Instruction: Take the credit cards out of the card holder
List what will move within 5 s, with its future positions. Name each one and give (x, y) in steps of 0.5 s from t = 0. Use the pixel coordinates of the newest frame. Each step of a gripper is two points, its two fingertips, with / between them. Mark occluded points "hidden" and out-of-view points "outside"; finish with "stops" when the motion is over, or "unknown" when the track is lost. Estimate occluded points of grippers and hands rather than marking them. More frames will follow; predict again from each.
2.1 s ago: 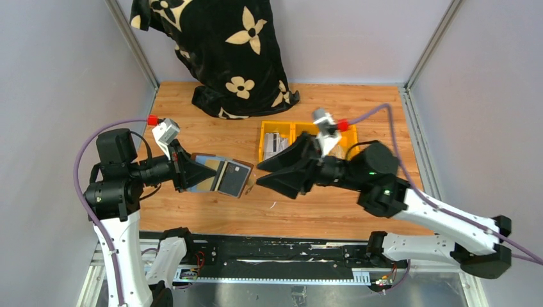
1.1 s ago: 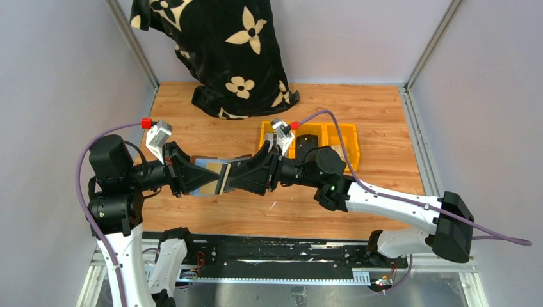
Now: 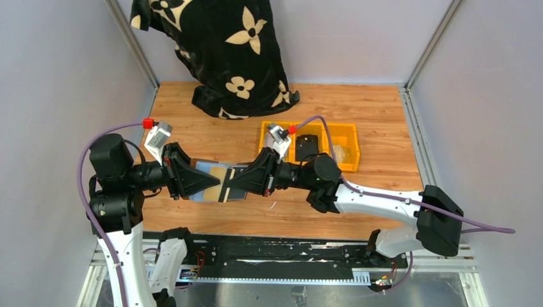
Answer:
brown card holder with blue sleeves: (219, 181) (219, 180) (219, 179) (220, 171) (216, 167) (217, 168) (218, 168) (218, 167) (215, 161) stops
gold credit card: (220, 184) (225, 184) (228, 183) (277, 162) (341, 143) (341, 149) stops
black credit card: (237, 182) (238, 182) (238, 181) (236, 172) (232, 166) (233, 167) (233, 168) (234, 167) (232, 161) stops
robot's left gripper: (220, 176)/(220, 179) (219, 176)/(220, 178) (219, 174)/(219, 176) (217, 165)/(217, 166) (214, 161)/(215, 162) (214, 162)/(215, 163) (214, 162)/(215, 163) (214, 161)/(215, 163) (211, 152)/(212, 153) (211, 156)/(212, 158) (211, 157)/(212, 159)
robot's right gripper: (226, 182)/(226, 182) (231, 186)/(230, 182) (224, 183)/(224, 183) (275, 158)/(275, 158) (344, 137)/(344, 137) (341, 140)/(341, 140) (332, 147)/(334, 147) (333, 125)/(343, 126) (260, 171)/(263, 156) (231, 185)/(234, 169) (232, 176)/(236, 162)

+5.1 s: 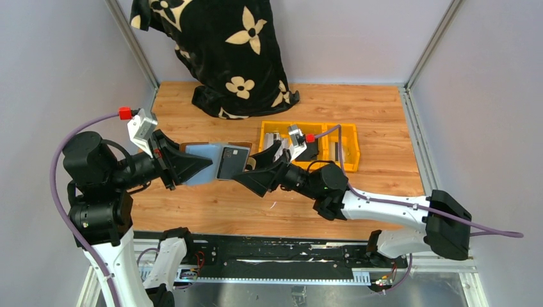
brown card holder with blue sleeves: (216, 163) (210, 169) (219, 188) (231, 195) (235, 199) (233, 200) (230, 202) (230, 199) (234, 191) (239, 181) (248, 177)
black credit card: (232, 163) (230, 169) (228, 177) (238, 187) (242, 191) (240, 192) (237, 192) (237, 191) (239, 182) (242, 169) (242, 166)
robot's left gripper: (211, 157)/(212, 159) (209, 152)/(220, 172) (213, 166)/(223, 196) (226, 175)/(230, 202) (234, 178)/(238, 201) (230, 178)/(235, 204) (233, 178)/(236, 203) (235, 172)/(237, 186) (239, 179)/(239, 179) (239, 162)/(239, 162) (239, 169)/(241, 181)
robot's right gripper: (233, 175)/(235, 162) (231, 176)/(231, 176) (235, 182)/(235, 182) (245, 190)/(245, 190) (247, 194)/(247, 194) (243, 196)/(243, 196) (243, 195)/(243, 195) (243, 196)/(243, 196) (248, 187)/(249, 179) (244, 174)/(244, 173) (247, 172)/(247, 172)

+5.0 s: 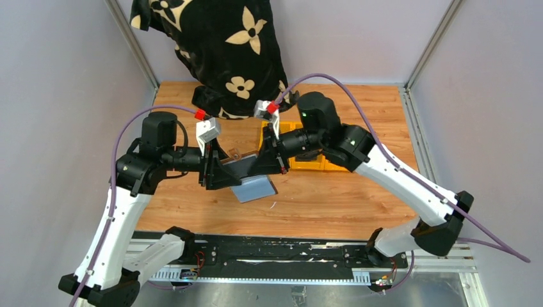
brown card holder with blue sleeves: (249, 177) (261, 193) (261, 184) (263, 186) (267, 189) (265, 186) (261, 177) (256, 168) (256, 171) (256, 174) (255, 177)
black credit card: (242, 166) (250, 185) (252, 178) (251, 182) (250, 188) (248, 185) (247, 178) (245, 171) (245, 173) (244, 175) (245, 179)
robot's left gripper: (240, 170)/(242, 182) (245, 197)/(245, 199) (247, 190)/(247, 191) (249, 176)/(250, 191) (250, 186)/(249, 196) (251, 191)/(251, 192) (246, 171)/(247, 171) (247, 172)/(247, 172) (246, 175)/(246, 175) (246, 176)/(245, 178) (244, 183)/(244, 183)
robot's right gripper: (248, 173)/(248, 173) (256, 190)/(256, 190) (261, 193)/(261, 182) (256, 176)/(256, 176) (261, 184)/(261, 183) (259, 184)/(258, 179) (271, 164)/(273, 155) (250, 173)/(253, 167) (254, 173)/(257, 167) (248, 170)/(248, 170) (252, 174)/(251, 172)

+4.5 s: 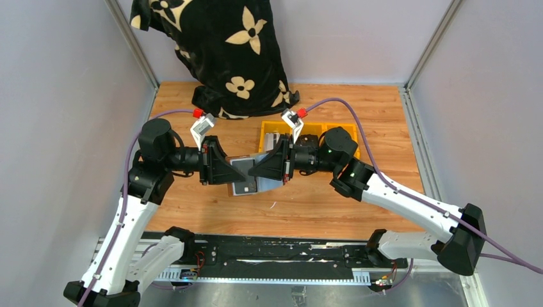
brown card holder with blue sleeves: (256, 174) (255, 178) (255, 181) (254, 177) (250, 175) (245, 177) (244, 182) (242, 185) (240, 190) (237, 196) (236, 197)
black credit card: (244, 176) (245, 179) (247, 183) (256, 180) (286, 160) (307, 145) (308, 145) (307, 148) (307, 148) hidden (307, 148)
robot's left gripper: (246, 176)/(245, 178) (244, 183)/(244, 184) (243, 184)/(243, 185) (243, 182)/(243, 183) (242, 175)/(242, 175) (236, 183)/(236, 183) (234, 188)/(234, 189) (233, 189)/(233, 190) (229, 194)/(229, 194) (226, 194)/(226, 195) (221, 185)/(221, 192)
robot's right gripper: (249, 170)/(249, 170) (252, 174)/(252, 172) (255, 175)/(255, 175) (259, 176)/(259, 176) (293, 152)/(293, 152) (318, 142)/(318, 142) (308, 139)/(308, 139) (303, 131)/(312, 131) (257, 168)/(258, 151) (246, 199)/(243, 180) (238, 187)/(238, 187)

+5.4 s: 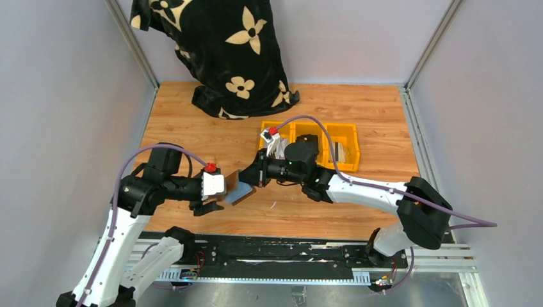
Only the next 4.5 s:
brown card holder with blue sleeves: (237, 187) (242, 201) stops
robot's left gripper: (224, 186)/(225, 208) (223, 192)/(221, 214) (218, 186)/(217, 212) (203, 160)/(218, 182) (195, 155)/(216, 165) (192, 149)/(214, 154) (190, 151)/(212, 155) (188, 146)/(211, 149) stops
robot's right gripper: (236, 177)/(236, 177) (244, 190)/(245, 190) (252, 197)/(263, 192) (267, 180)/(284, 171) (354, 155)/(380, 159) (386, 170)/(410, 179) (378, 165)/(402, 174) (372, 164)/(394, 171) (362, 157)/(385, 160) (361, 155)/(384, 158)

